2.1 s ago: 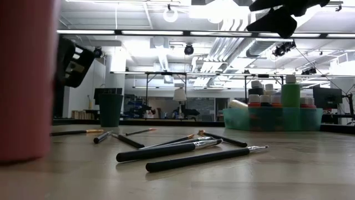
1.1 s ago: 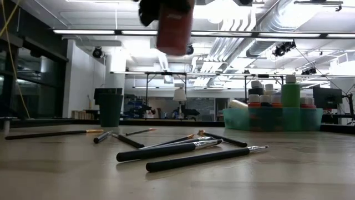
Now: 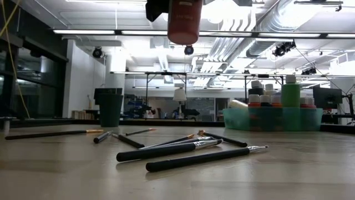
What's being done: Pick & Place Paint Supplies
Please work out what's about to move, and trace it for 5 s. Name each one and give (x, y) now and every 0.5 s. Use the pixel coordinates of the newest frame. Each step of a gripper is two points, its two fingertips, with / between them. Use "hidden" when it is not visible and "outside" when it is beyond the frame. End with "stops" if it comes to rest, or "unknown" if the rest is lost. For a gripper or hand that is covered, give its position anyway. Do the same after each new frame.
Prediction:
red paint bottle: (185, 10) (187, 8) (214, 17) (255, 36) (262, 61) (258, 78) (255, 91) (257, 97) (261, 100) (263, 100) (266, 100)
robot's left gripper: (195, 10)/outside (198, 6)/outside (197, 7)/outside (187, 8)/outside (183, 19)/(194, 12) (183, 37)/(191, 32) (181, 44)/(187, 39) (181, 43)/(187, 39) (182, 43)/(187, 39) (179, 46)/(184, 41) (156, 61)/(167, 54)
robot's right gripper: outside outside outside (249, 9)/(253, 11) (250, 40)/(255, 41) (245, 58)/(250, 59) (245, 74)/(251, 74) (244, 83)/(250, 83) (242, 87)/(255, 87) (243, 69)/(255, 72) (246, 40)/(254, 50)

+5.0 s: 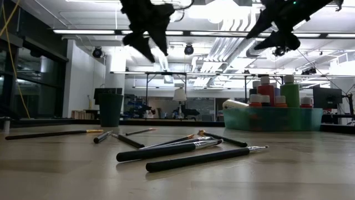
long brush with gold ferrule: (54, 134) (54, 134) (54, 134) (54, 134) (54, 134) (54, 134) (54, 134) (82, 116) (109, 98) (137, 80) (117, 59)
robot's left gripper: (156, 61)/(167, 54) (121, 77)/(136, 74) (104, 99)/(121, 97) (101, 110)/(119, 108) (95, 121)/(112, 121) (95, 128)/(111, 129) (97, 130)/(104, 130) (100, 130)/(100, 130) (120, 108)/(120, 108) (137, 56)/(137, 56) (122, 33)/(122, 33)
robot's right gripper: (246, 40)/(254, 50) (246, 34)/(252, 45) (246, 33)/(252, 44) (250, 32)/(253, 44) (249, 32)/(253, 44) (249, 32)/(253, 44) (249, 32)/(253, 44) stops

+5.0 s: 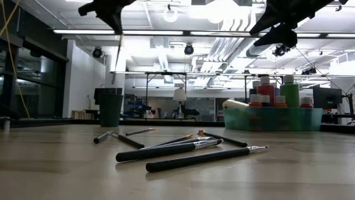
long brush with gold ferrule: (117, 59) (108, 75) (42, 111) hidden hidden hidden hidden hidden hidden hidden hidden
robot's left gripper: (122, 33)/(122, 33) (116, 39)/(116, 39) (114, 48)/(114, 48) (111, 53)/(111, 53) (79, 50)/(87, 47) (41, 66)/(50, 66) (3, 98)/(10, 99) outside outside outside outside

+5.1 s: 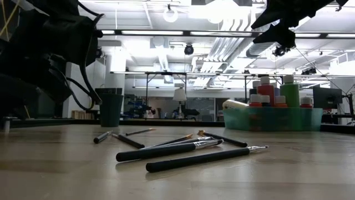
long brush with gold ferrule: hidden (1, 132) (15, 110) (79, 77) (104, 72) (116, 76) (117, 88) (118, 101) stops
robot's left gripper: outside outside (44, 102)/(44, 102) (107, 59)/(107, 59) (124, 38)/(124, 38) (126, 57)/(126, 57) (127, 64)/(127, 64) (120, 67)/(125, 68) (119, 72)/(125, 71) (113, 76)/(121, 74) (103, 97)/(113, 97)

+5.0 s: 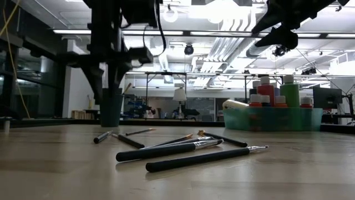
short black brush with silver ferrule: (103, 137) (103, 137) (104, 135) (106, 134) (105, 137) (105, 137) (100, 137) (94, 137) (93, 131) (112, 100) (115, 67)
robot's left gripper: (103, 97)/(113, 97) (106, 120)/(117, 120) (102, 129)/(114, 130) (106, 133)/(110, 133) (112, 120)/(116, 121) (107, 120)/(122, 121) (99, 133)/(116, 135) (107, 135)/(112, 135) (110, 133)/(111, 133) (131, 91)/(131, 91) (122, 52)/(122, 52)
robot's right gripper: (251, 34)/(255, 46) (253, 35)/(256, 47) (253, 35)/(256, 47) (254, 35)/(257, 48) (254, 35)/(257, 48) (254, 35)/(257, 48) (254, 35)/(257, 48) (254, 35)/(257, 48) (257, 39)/(260, 51) (256, 37)/(258, 50) (248, 31)/(252, 43)

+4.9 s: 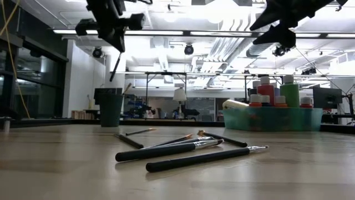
short black brush with silver ferrule: (115, 67) (114, 71) (115, 81) (115, 91) (114, 107) (114, 107) (114, 107) hidden hidden hidden (114, 107)
black brush with fine tip: (128, 141) (128, 141) (128, 141) (128, 141) (128, 141) (128, 141) (128, 141) (126, 140) (124, 139) stops
robot's left gripper: (124, 52)/(124, 52) (121, 56)/(121, 56) (123, 69)/(123, 69) (122, 75)/(125, 76) (118, 77)/(125, 78) (112, 83)/(120, 81) (112, 78)/(123, 75) (111, 105)/(125, 104) (103, 128)/(118, 128) (103, 132)/(119, 132) (100, 114)/(102, 114)
robot's right gripper: (250, 31)/(253, 44) (247, 30)/(251, 42) (246, 30)/(250, 42) (246, 30)/(250, 42) (246, 31)/(251, 43) (249, 34)/(254, 46) (249, 32)/(253, 45) (252, 33)/(255, 46) (253, 35)/(257, 48) (254, 36)/(257, 49) (256, 38)/(259, 51)

